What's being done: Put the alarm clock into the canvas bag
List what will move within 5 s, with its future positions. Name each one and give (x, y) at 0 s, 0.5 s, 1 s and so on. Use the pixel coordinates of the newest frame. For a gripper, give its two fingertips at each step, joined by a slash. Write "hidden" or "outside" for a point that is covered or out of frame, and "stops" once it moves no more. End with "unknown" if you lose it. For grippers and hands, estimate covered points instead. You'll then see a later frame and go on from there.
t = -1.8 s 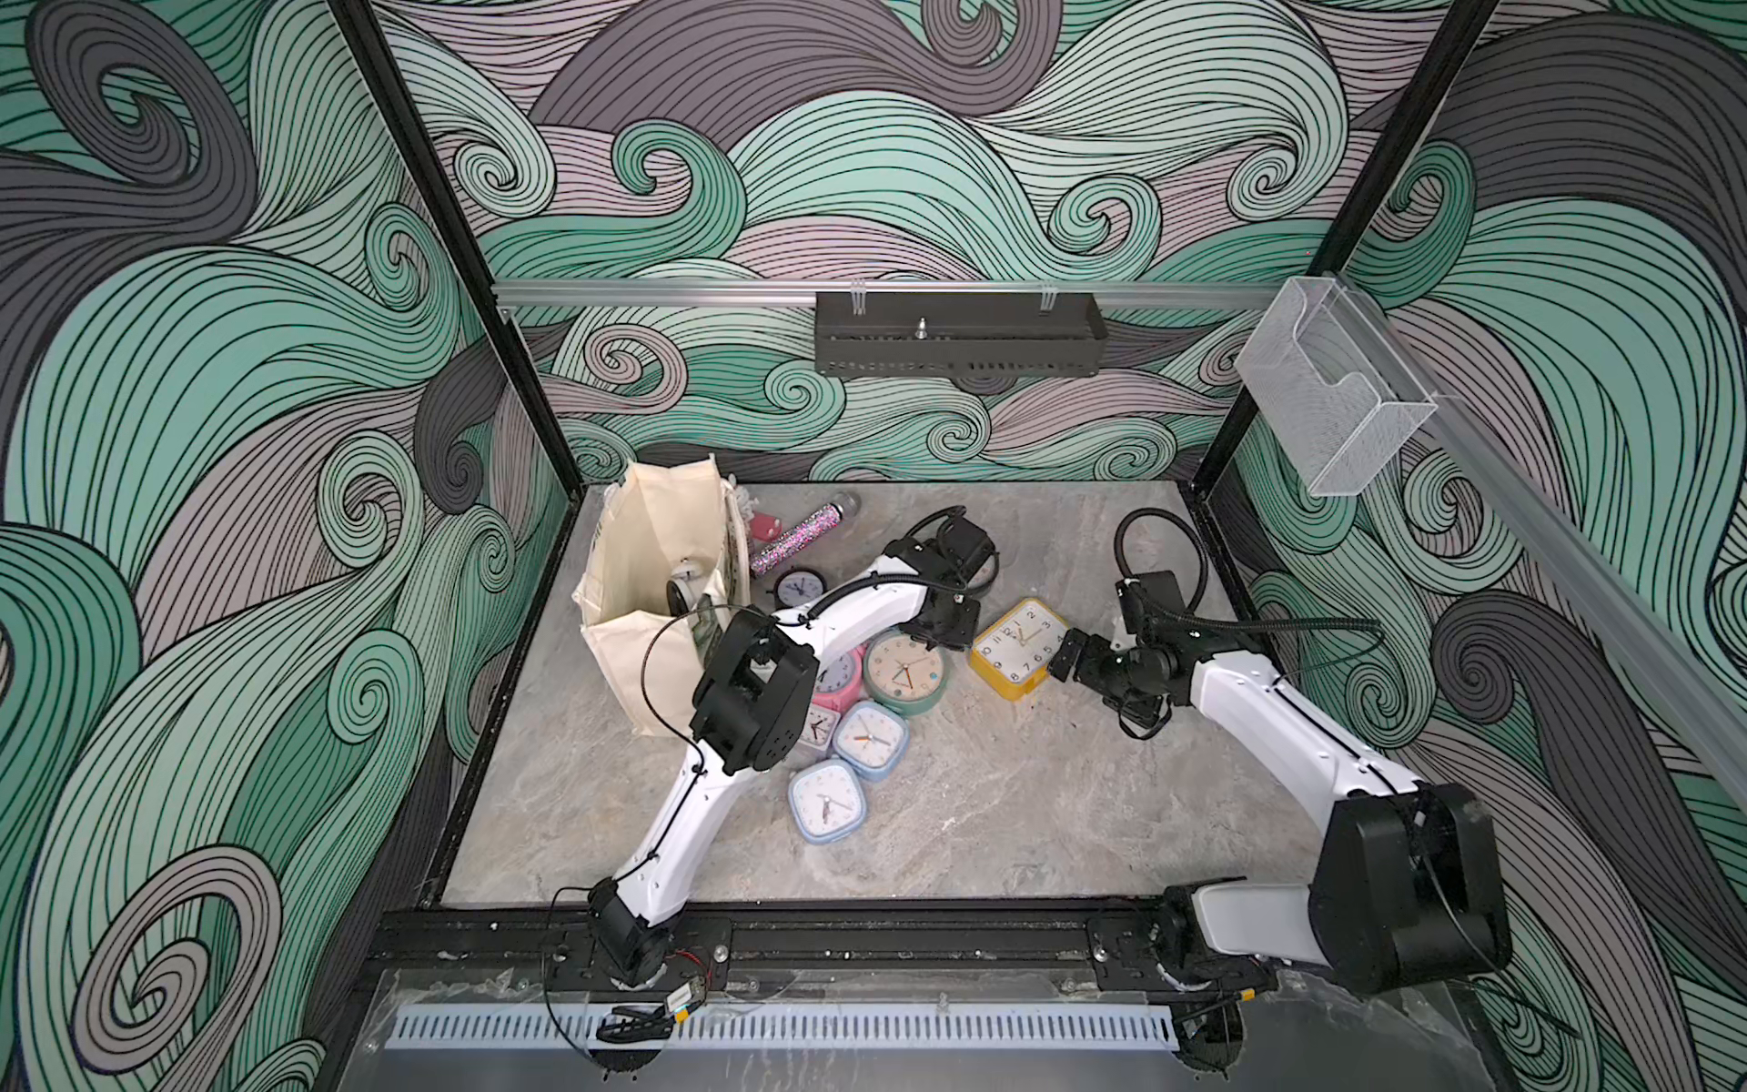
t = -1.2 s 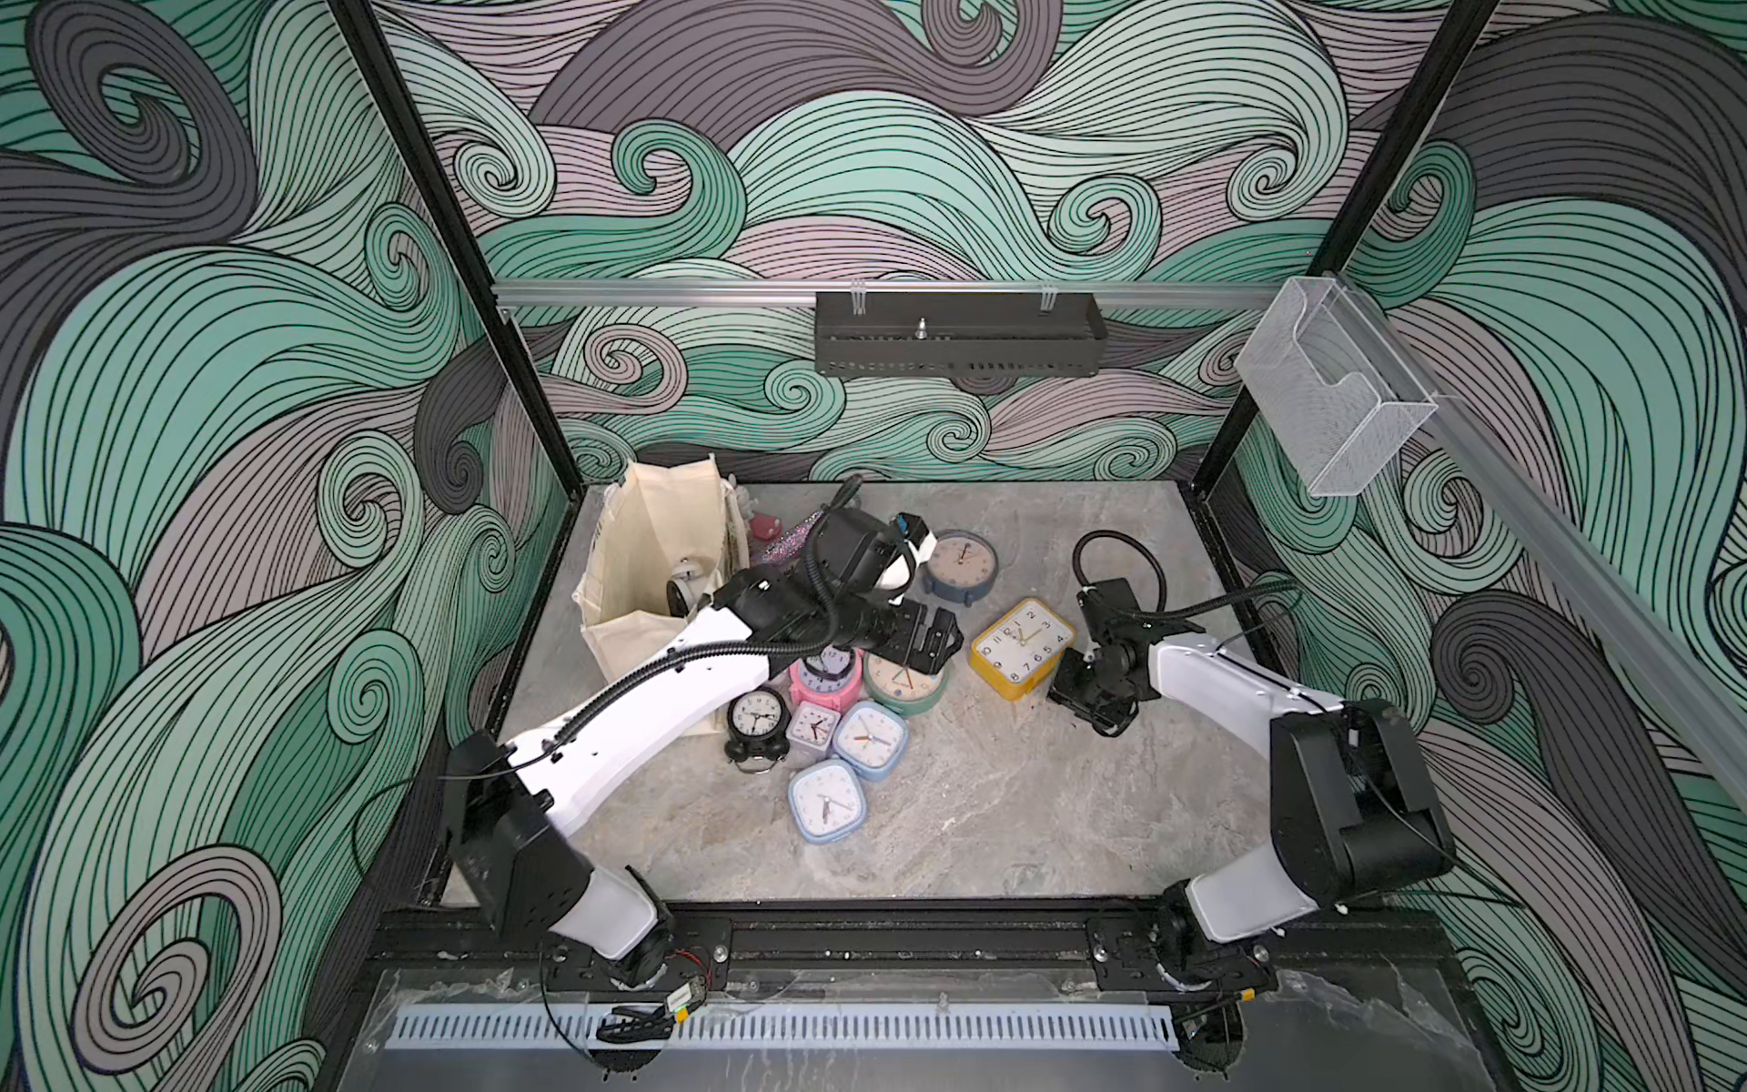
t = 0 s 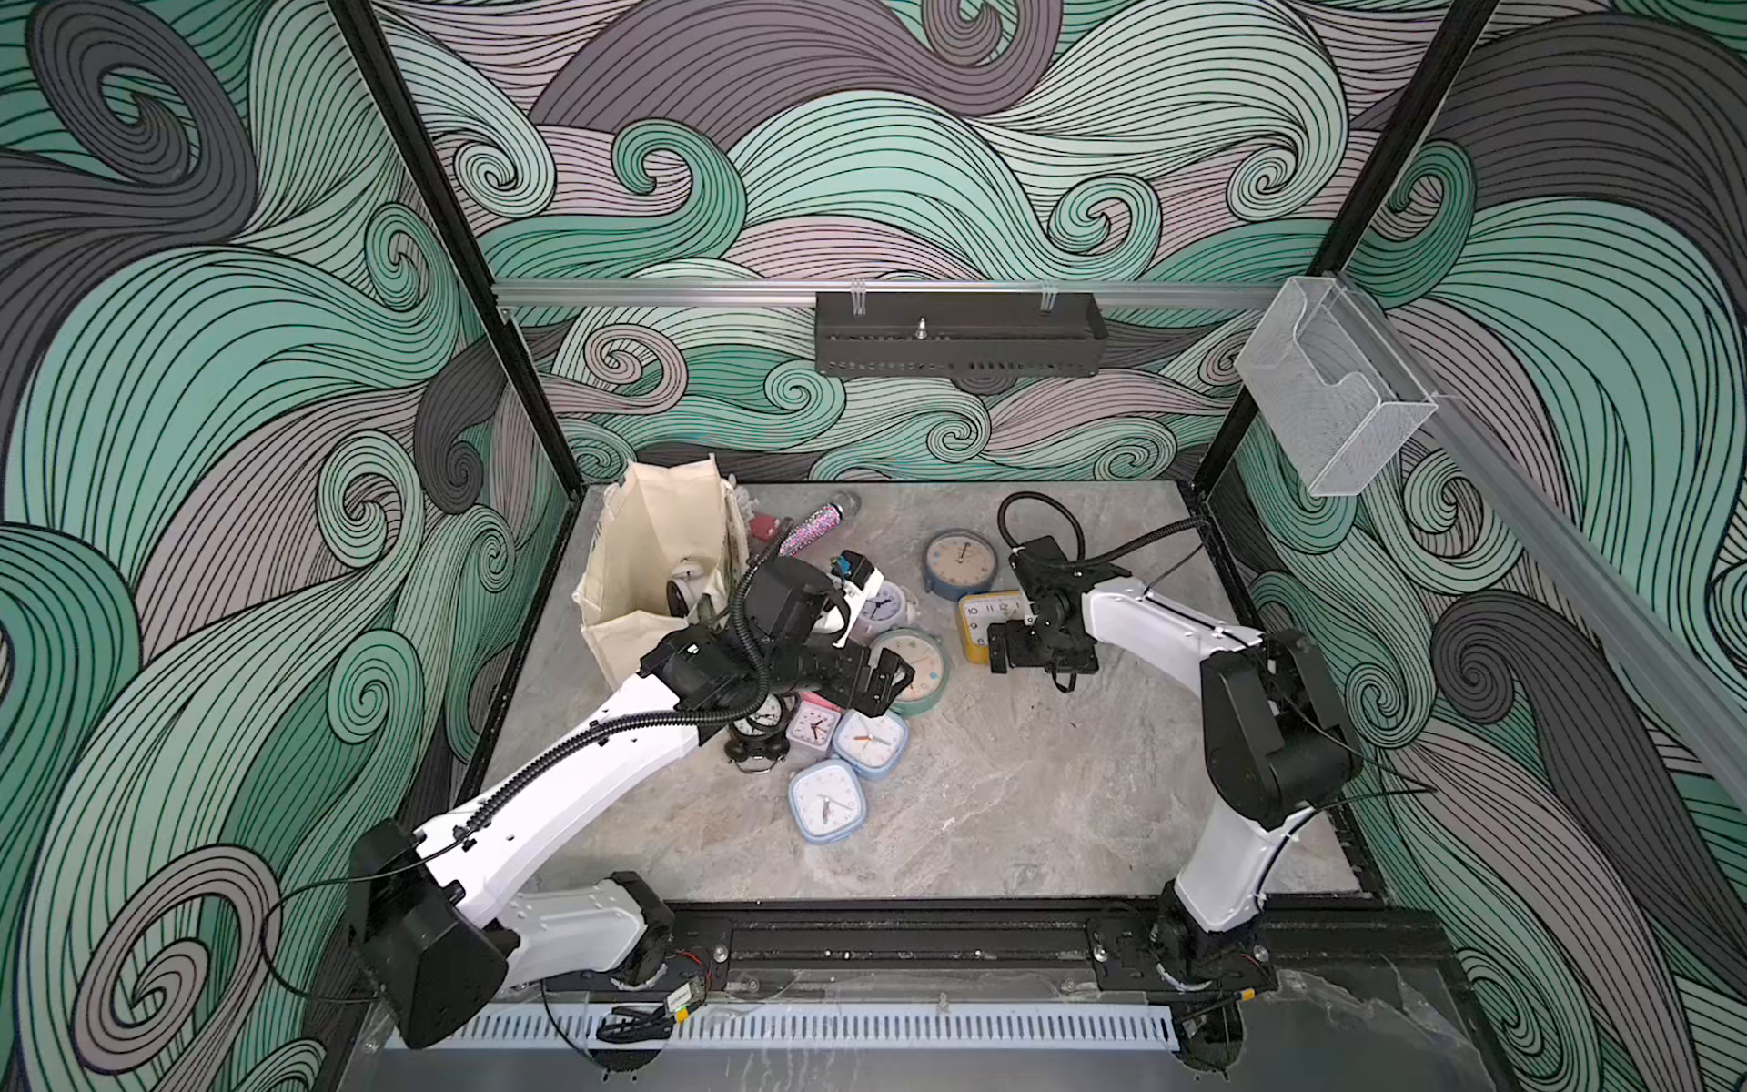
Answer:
yellow rectangular alarm clock: (999, 625) (999, 625) (996, 622) (999, 622) (1002, 620) (1005, 598) (1007, 579) (1003, 578) (984, 565) (862, 502) (697, 506)
robot's left gripper: (851, 645)/(912, 675) (854, 653)/(912, 684) (852, 651)/(911, 682) (849, 652)/(908, 683) (841, 641)/(903, 667) (902, 616)/(960, 625) (942, 593)/(989, 588) (960, 584)/(987, 578) (959, 581)/(983, 574) (833, 505)/(861, 497) (627, 523)/(649, 497)
robot's right gripper: (996, 665)/(1060, 665) (984, 660)/(1046, 657) (982, 657)/(1042, 658) (985, 652)/(1039, 655) (992, 660)/(1048, 663) (989, 629)/(1046, 633) (986, 628)/(1041, 635) (981, 625)/(1035, 635) (975, 625)/(1028, 635) (978, 608)/(1035, 614) (944, 622)/(996, 623)

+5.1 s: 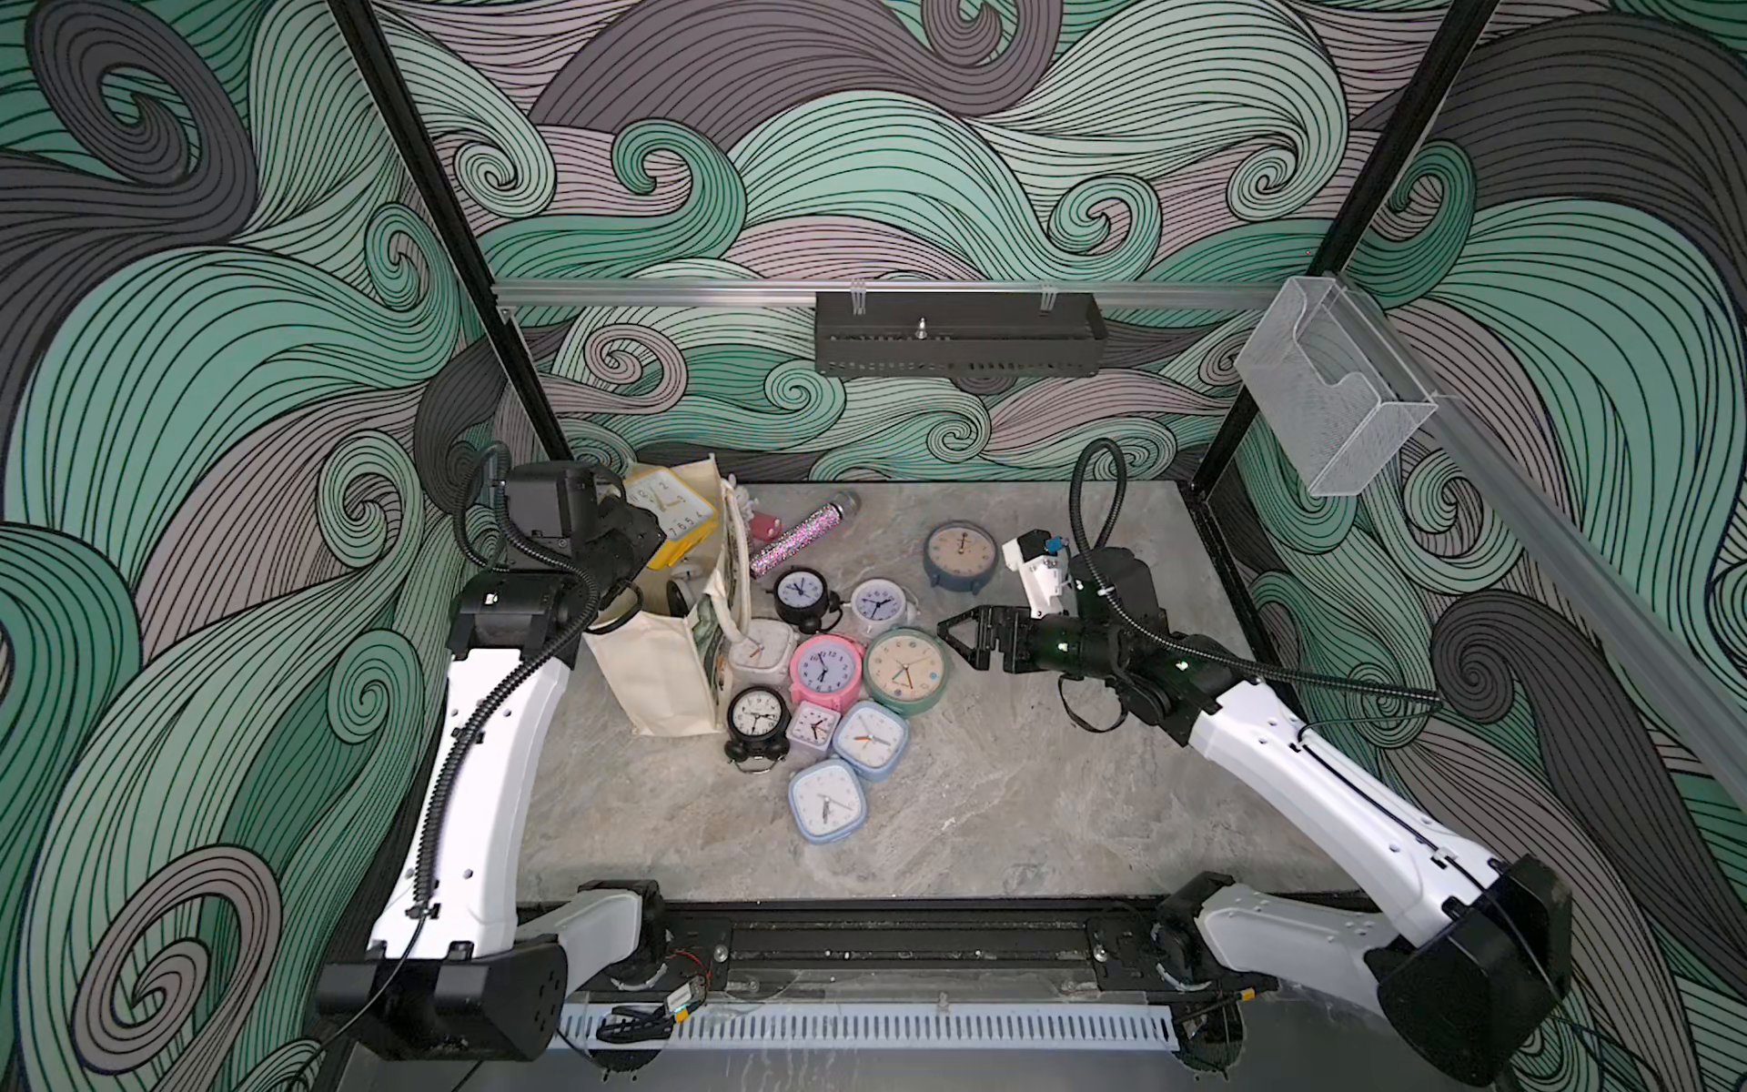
yellow rectangular alarm clock: (663, 519) (672, 532) (677, 550) stops
robot's left gripper: (631, 543)/(652, 516) (642, 551)/(656, 524) (659, 564)/(670, 537) (662, 578)/(676, 540) (645, 589)/(672, 524) (623, 535)/(670, 476) (760, 557)/(825, 553) (813, 612)/(869, 623) stops
robot's right gripper: (939, 629)/(989, 629) (943, 648)/(991, 646) (945, 651)/(993, 648) (947, 654)/(997, 651) (954, 654)/(1007, 653) (966, 651)/(1027, 654) (944, 605)/(1008, 614) (930, 581)/(989, 594) (930, 574)/(986, 591) stops

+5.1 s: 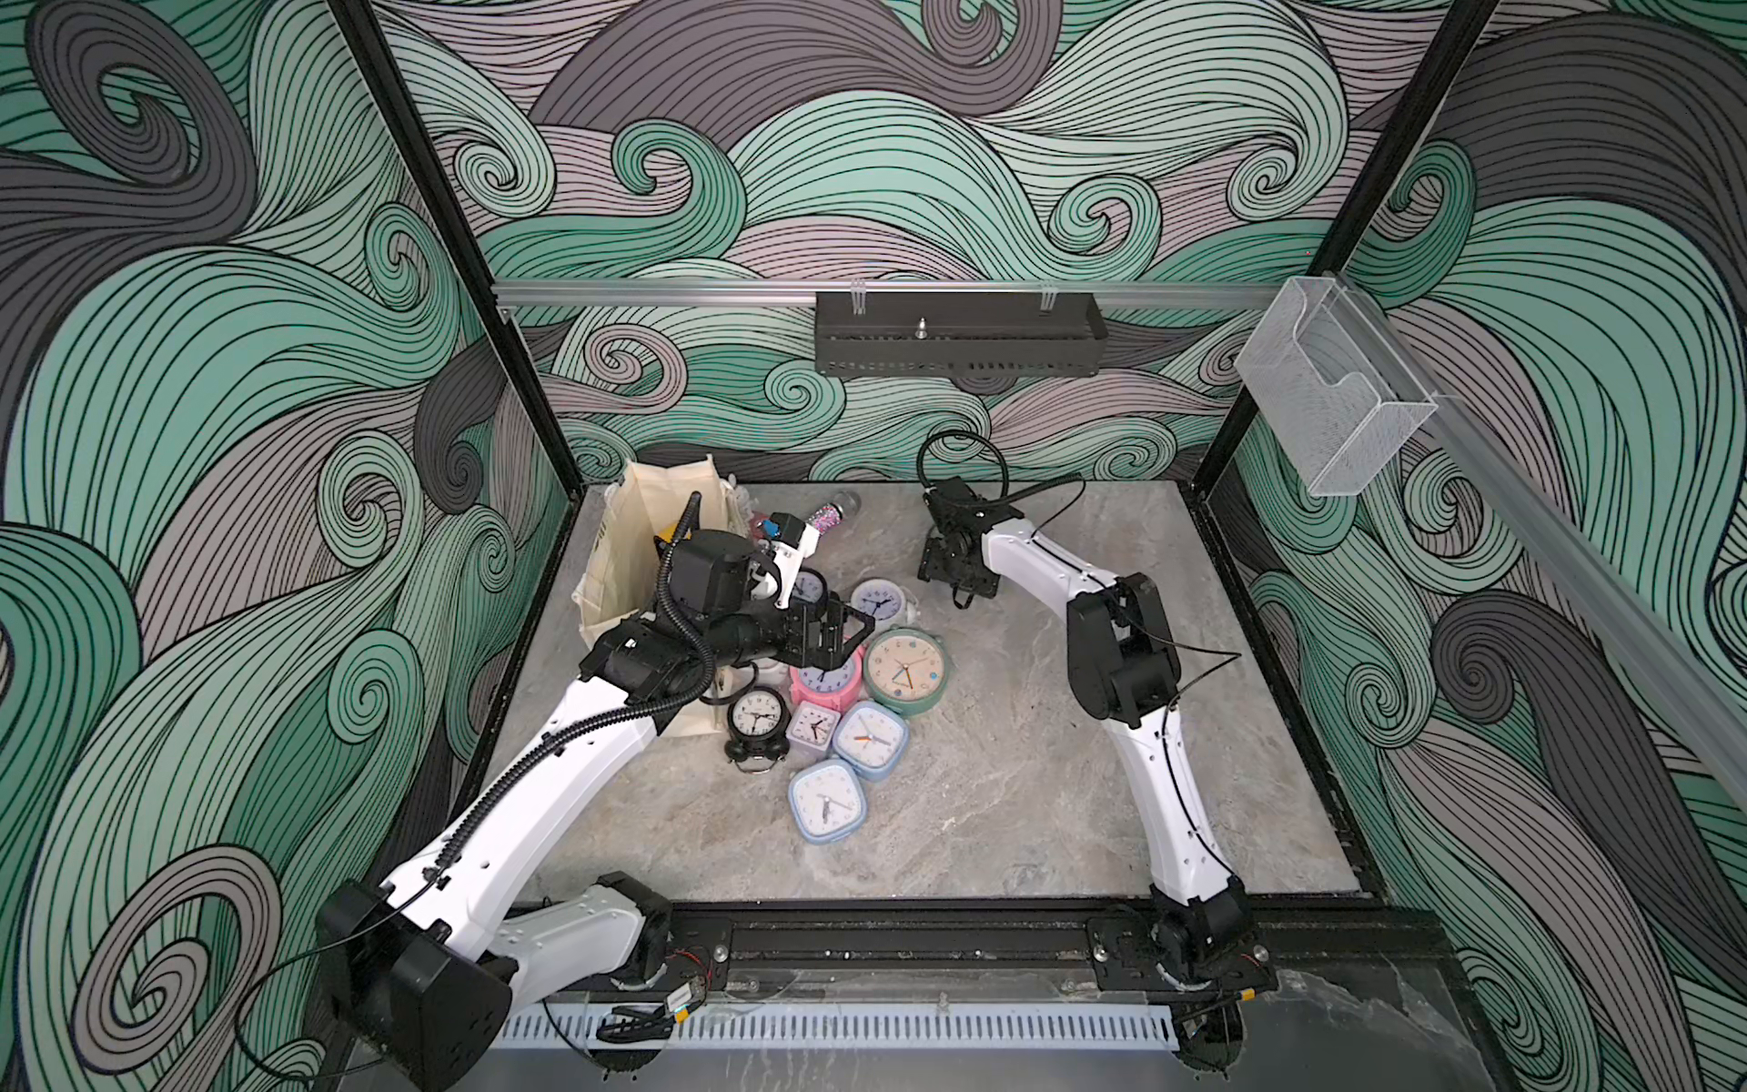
dark blue round alarm clock: hidden (983, 554) (994, 569) (995, 577) (996, 584) (946, 571) (821, 537) (697, 504) (662, 541) (656, 580) hidden
robot's left gripper: (816, 609)/(873, 624) (813, 608)/(870, 621) (875, 583)/(922, 579) (935, 601)/(978, 593) (954, 602)/(981, 594) (960, 600)/(980, 592) (889, 537)/(916, 535) (666, 511)/(696, 498) (638, 569)/(666, 554) (653, 609)/(681, 596) (649, 624)/(688, 605)
robot's right gripper: (934, 571)/(979, 583) (956, 586)/(1005, 595) (979, 621)/(1029, 623) (976, 630)/(1025, 627) (976, 637)/(1023, 633) (975, 638)/(1022, 634) (971, 636)/(1028, 629) (957, 635)/(1010, 634) (941, 649)/(987, 644) stops

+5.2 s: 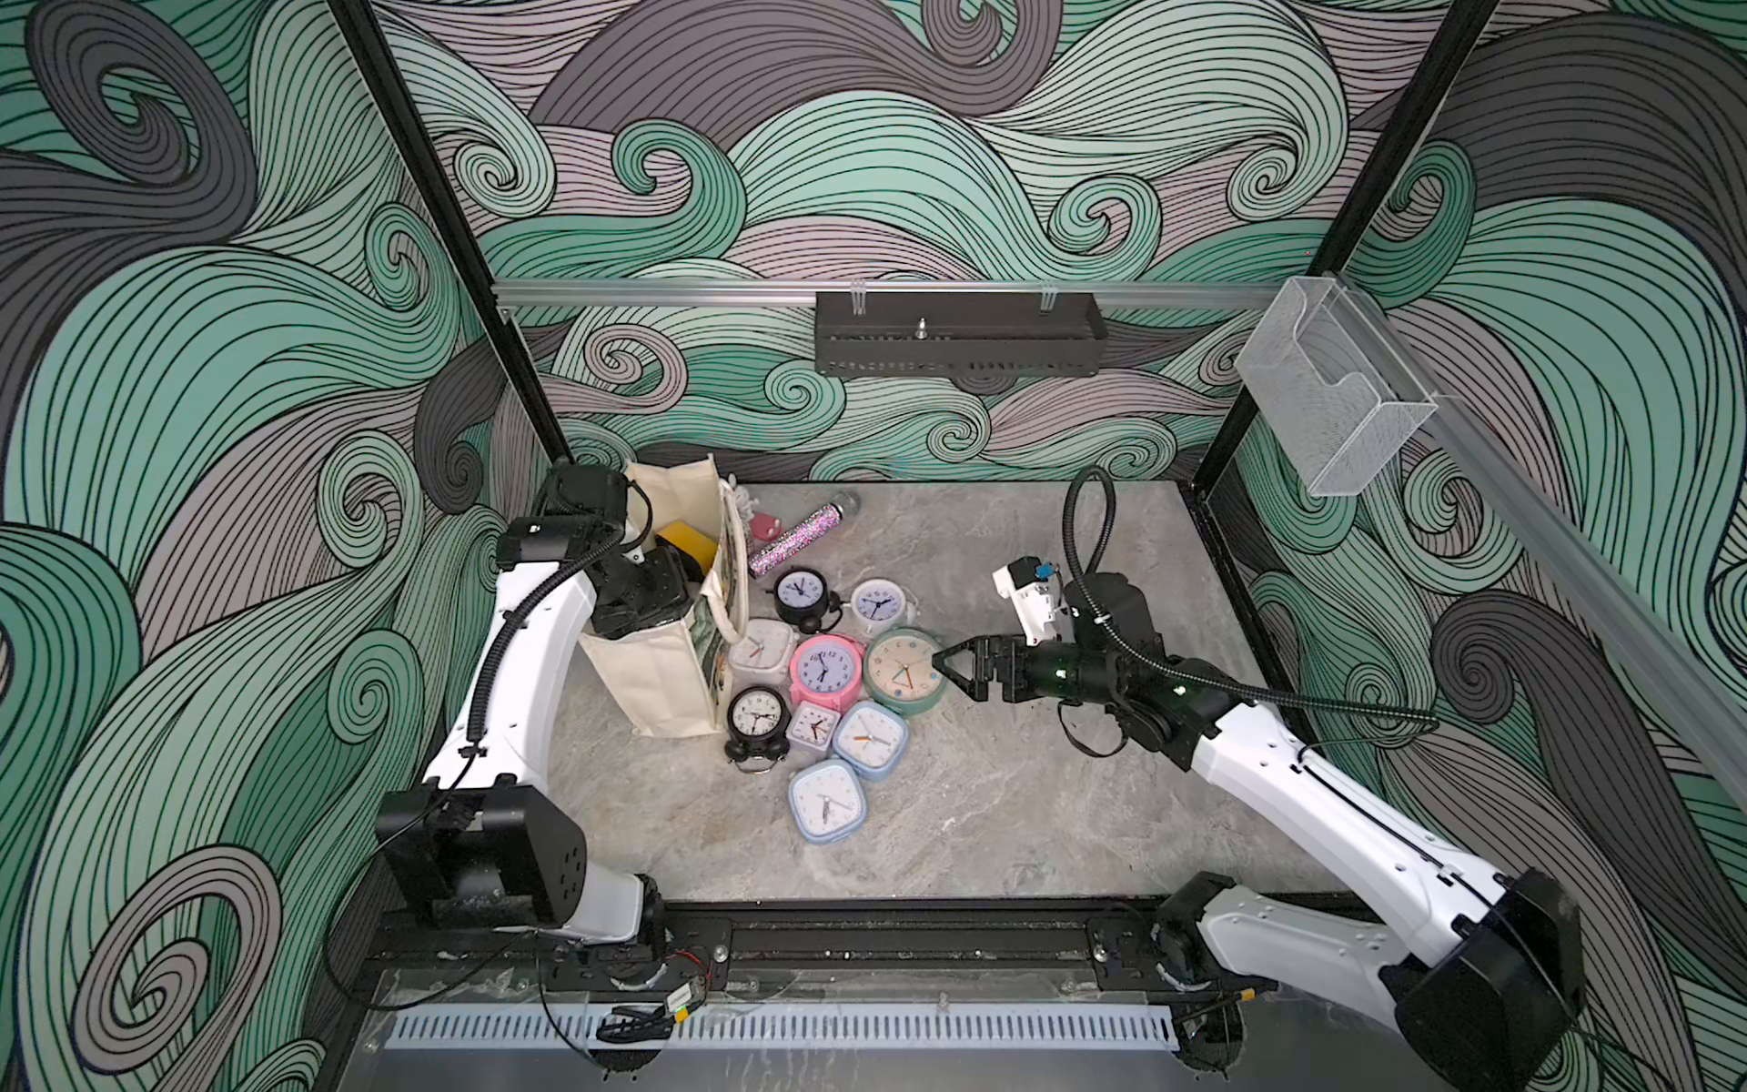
green round alarm clock: (906, 669) (906, 669) (906, 669) (906, 669) (906, 669) (906, 669) (906, 669) (914, 672) (950, 704) (953, 721) (958, 717)
robot's left gripper: (646, 619)/(691, 598) (610, 595)/(682, 561) (681, 542)/(758, 525) (825, 647)/(861, 651) (874, 695)/(878, 695) (866, 695)/(868, 696) (864, 693)/(866, 694) (869, 692)/(871, 692) (918, 668)/(920, 668) (947, 664)/(949, 664) (911, 764)/(913, 765)
robot's right gripper: (934, 661)/(981, 656) (936, 666)/(987, 662) (939, 662)/(997, 663) (953, 622)/(987, 629) (944, 634)/(972, 638) (941, 636)/(968, 637) (937, 632)/(964, 634) (948, 641)/(971, 643) (993, 693)/(1016, 697) (1002, 716)/(1028, 723) (993, 664)/(1026, 673)

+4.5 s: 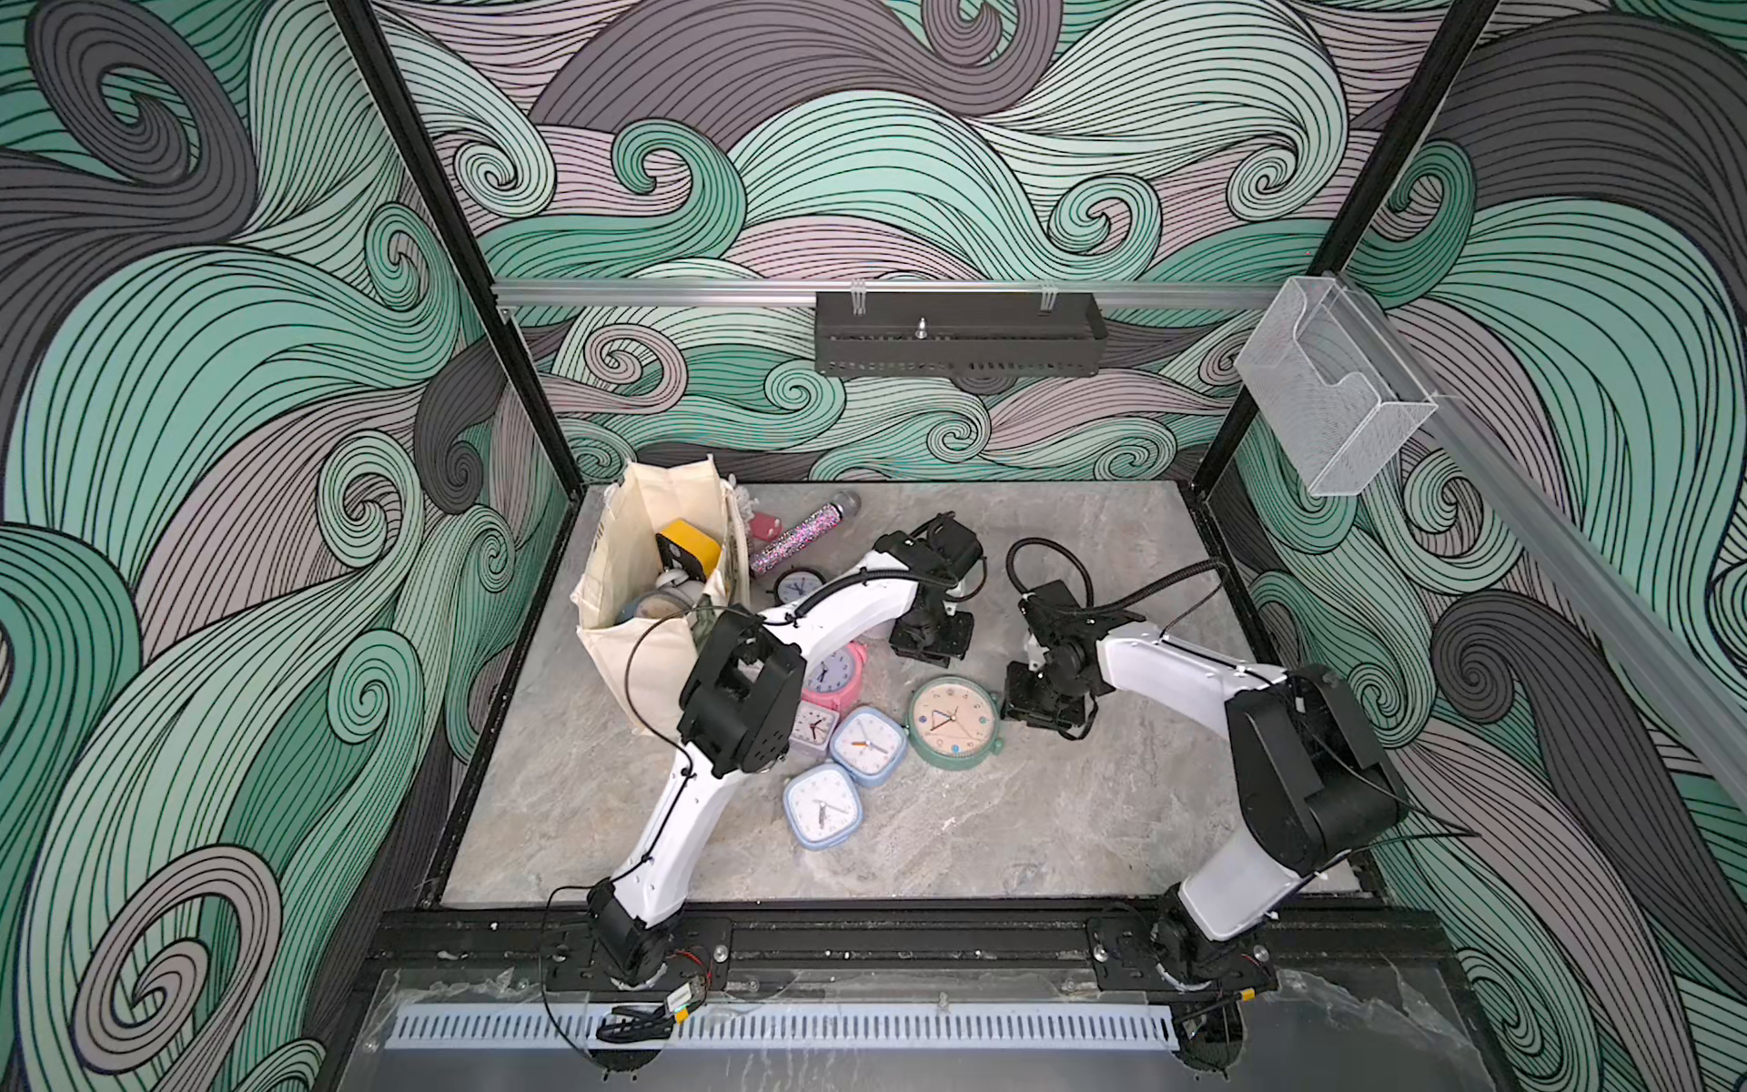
green round alarm clock: (953, 721) (958, 717) (964, 713) (969, 710) (977, 676) (975, 662) (974, 657) (977, 655) (980, 652) (977, 643) (968, 618)
robot's left gripper: (947, 664)/(949, 664) (911, 764)/(913, 765) (929, 770)/(931, 770) (923, 746)/(925, 746) (941, 696)/(943, 696) (864, 645)/(931, 661) (818, 671)/(885, 694) (811, 665)/(878, 685) (797, 657)/(864, 667) (801, 650)/(864, 651) (865, 626)/(917, 619)
robot's right gripper: (1002, 716)/(1028, 723) (993, 664)/(1026, 673) (991, 672)/(1023, 679) (1003, 687)/(1034, 693) (1016, 707)/(1049, 714) (988, 687)/(1054, 693) (958, 700)/(1023, 699) (949, 694)/(1013, 694) (956, 696)/(1011, 696) (959, 693)/(1011, 693) (960, 649)/(1013, 647)

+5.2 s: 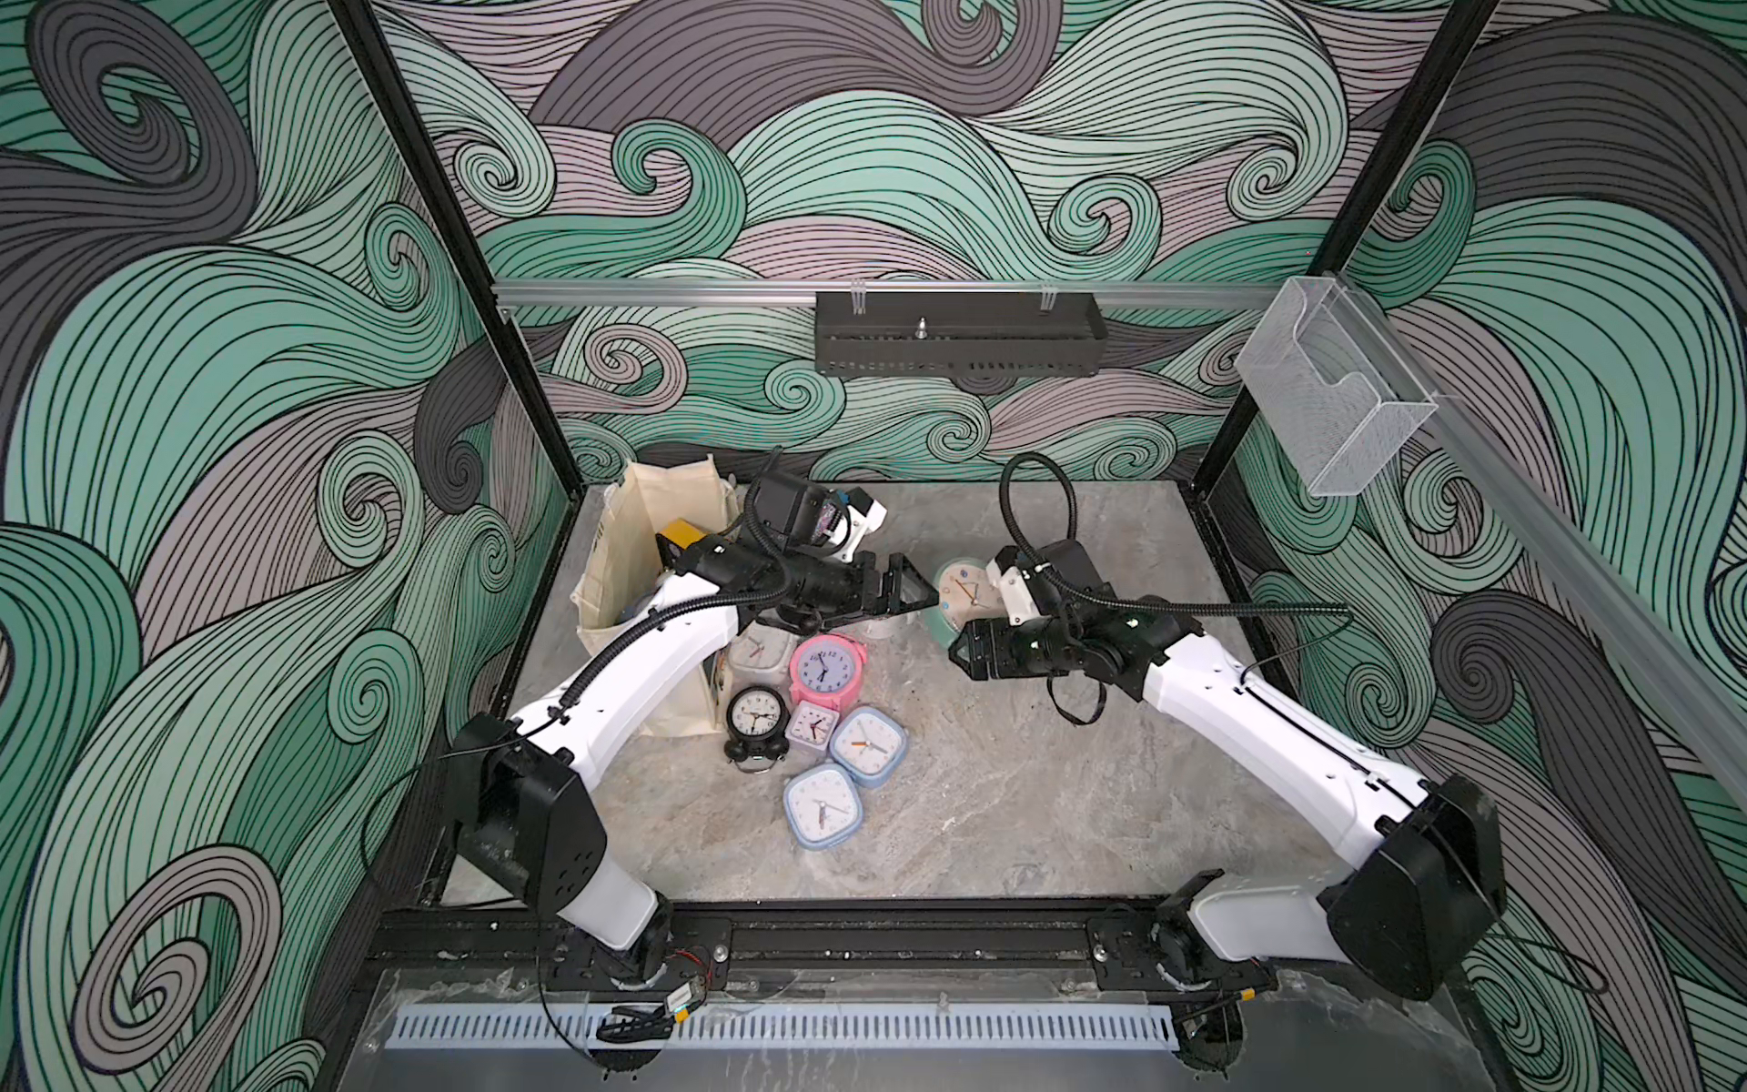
green round alarm clock: (964, 603) (960, 599) (955, 595) (859, 527) (693, 524) (663, 558) (663, 581) (678, 582) (680, 581) (684, 579) (703, 583)
robot's left gripper: (888, 610)/(938, 600) (917, 616)/(954, 605) (932, 616)/(952, 606) (866, 560)/(891, 552) (655, 543)/(679, 524) (652, 587)/(675, 569) (648, 616)/(683, 591) (614, 577)/(677, 536) (571, 550)/(634, 515) (629, 547)/(632, 546) (660, 551)/(661, 550)
robot's right gripper: (952, 654)/(1003, 652) (946, 655)/(994, 652) (942, 651)/(990, 648) (935, 637)/(991, 630) (926, 646)/(978, 639) (920, 654)/(968, 647) (910, 657)/(958, 650) (910, 652)/(960, 648) (893, 640)/(945, 637) (838, 589)/(892, 595) (762, 549)/(811, 561)

